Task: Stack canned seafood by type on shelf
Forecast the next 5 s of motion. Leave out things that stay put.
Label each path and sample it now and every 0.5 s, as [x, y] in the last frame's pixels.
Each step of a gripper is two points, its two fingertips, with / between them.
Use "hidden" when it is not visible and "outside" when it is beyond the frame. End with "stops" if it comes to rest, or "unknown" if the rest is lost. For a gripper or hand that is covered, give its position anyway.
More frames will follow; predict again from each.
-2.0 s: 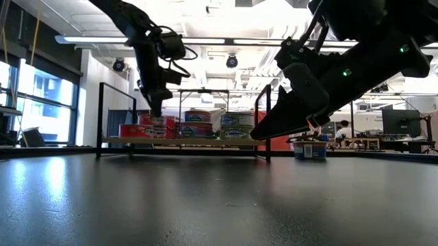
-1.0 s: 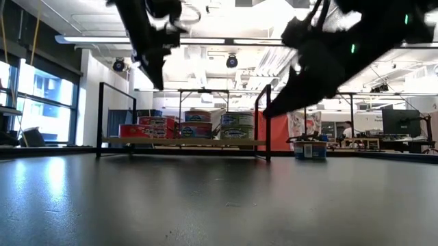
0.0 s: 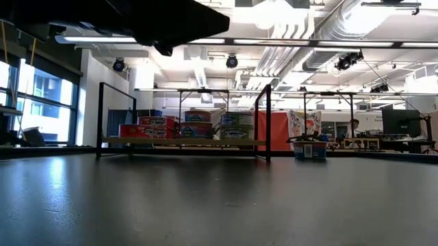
red tuna can: hidden hidden hidden hidden hidden hidden hidden [296, 160] [283, 160] [277, 160] [252, 153]
left gripper: [228, 29]/[229, 20] [229, 33]/[230, 24] [228, 33]/[230, 23] [228, 32]/[229, 22] [227, 37]/[229, 27] [225, 43]/[226, 33] [219, 40]/[221, 30] [213, 37]/[215, 27] [218, 62]/[221, 53] [232, 123]/[236, 117] [221, 147]/[225, 142]
right gripper: outside outside [411, 92]/[415, 96] outside outside outside outside [227, 64]/[231, 91] [290, 99]/[287, 114] [329, 167]/[323, 163] [285, 150]/[281, 148]

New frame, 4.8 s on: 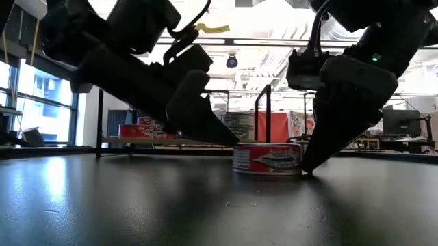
red tuna can: [268, 159] [229, 144] [196, 137] [176, 137] [172, 137] [184, 136] [192, 132] [162, 78] [138, 100] [138, 109] [138, 113]
left gripper: [235, 146]/[239, 141] [200, 150]/[204, 145] [144, 137]/[148, 132] [156, 109]/[162, 100] [152, 131]/[163, 117] [170, 128]/[179, 118] [175, 122]/[183, 115] [152, 72]/[157, 67] [135, 104]/[137, 86] [137, 115]/[137, 97] [148, 110]/[150, 94]
right gripper: [307, 172]/[300, 167] [252, 117]/[252, 118] [232, 90]/[237, 95] [244, 90]/[250, 95] [250, 92]/[256, 97] [250, 92]/[257, 98] [250, 92]/[257, 98] [250, 92]/[257, 98] [250, 92]/[257, 98] [250, 92]/[257, 98] [270, 99]/[274, 103]

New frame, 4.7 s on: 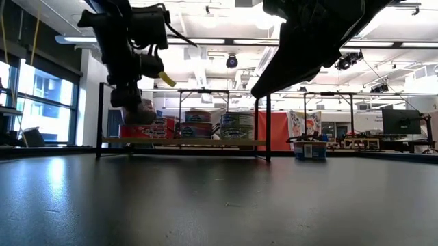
blue pull-tab seafood can: [310, 150] [310, 150] [310, 150] [310, 150] [313, 149] [322, 142] [315, 142] [311, 142] [311, 142] [318, 139] [264, 99]
left gripper: [138, 120]/[138, 101] [155, 104]/[158, 89] [172, 89]/[179, 77] [187, 78]/[196, 69] [189, 84]/[199, 73] [192, 80]/[200, 67] [192, 78]/[201, 66] [192, 78]/[201, 66] [193, 78]/[201, 66] [192, 78]/[199, 66] [163, 53]/[171, 42]
right gripper: [250, 92]/[257, 98] [283, 104]/[286, 106] [315, 115]/[315, 115] [335, 127]/[332, 125] [317, 141]/[314, 139] [342, 156]/[338, 153] [346, 140]/[343, 137] [335, 120]/[331, 113] [318, 135]/[307, 127] [320, 139]/[313, 128] [265, 91]/[268, 112]

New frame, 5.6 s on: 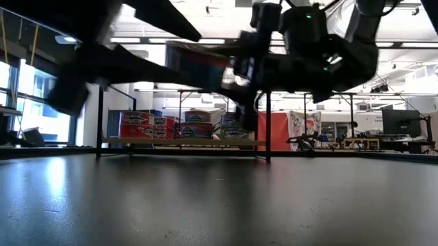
blue pull-tab seafood can: [196, 65] [189, 64] [191, 67] [192, 71] [190, 77] [188, 83] [189, 90] [191, 97] [193, 104] [195, 110] [196, 114]
left gripper: [192, 81]/[200, 38] [196, 86]/[204, 49] [197, 87]/[205, 52] [195, 90]/[202, 55] [189, 98]/[191, 59] [182, 106]/[180, 64] [182, 111]/[178, 71] [187, 113]/[185, 81] [192, 114]/[191, 90] [194, 117]/[193, 97] [194, 120]/[193, 101]
right gripper: [197, 46]/[194, 83] [195, 46]/[192, 79] [199, 51]/[192, 84] [204, 55]/[196, 89] [208, 56]/[205, 95] [213, 56]/[214, 101] [236, 66]/[237, 108] [276, 83]/[274, 115] [315, 99]/[311, 123] [324, 104]/[320, 124] [321, 103]/[318, 124]

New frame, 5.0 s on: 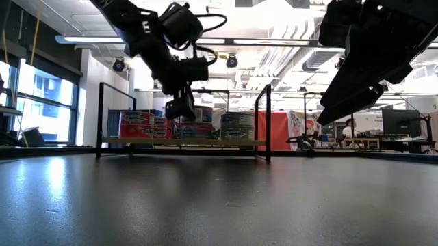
left gripper: [194, 120]/[193, 102] [203, 104]/[205, 102] [200, 108]/[202, 106] [203, 95]/[205, 93] [202, 95]/[205, 93] [197, 112]/[200, 109] [200, 101]/[203, 99] [192, 75]/[195, 72] [161, 64]/[164, 60] [143, 57]/[146, 53] [126, 50]/[127, 46]
right gripper: [321, 103]/[318, 124] [315, 103]/[315, 122] [315, 103]/[315, 122] [314, 102]/[314, 121] [312, 102]/[313, 120] [310, 101]/[312, 119] [320, 109]/[320, 122] [344, 122]/[341, 123] [357, 93]/[352, 91] [360, 70]/[352, 74] [363, 47]/[351, 58]

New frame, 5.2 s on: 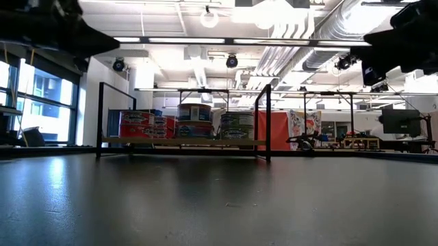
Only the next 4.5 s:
left gripper: [118, 47]/[120, 43] [112, 57]/[113, 53] [109, 60]/[111, 56] stops
right gripper: [364, 38]/[350, 51] [342, 59]/[340, 64] [338, 64]/[337, 66] stops

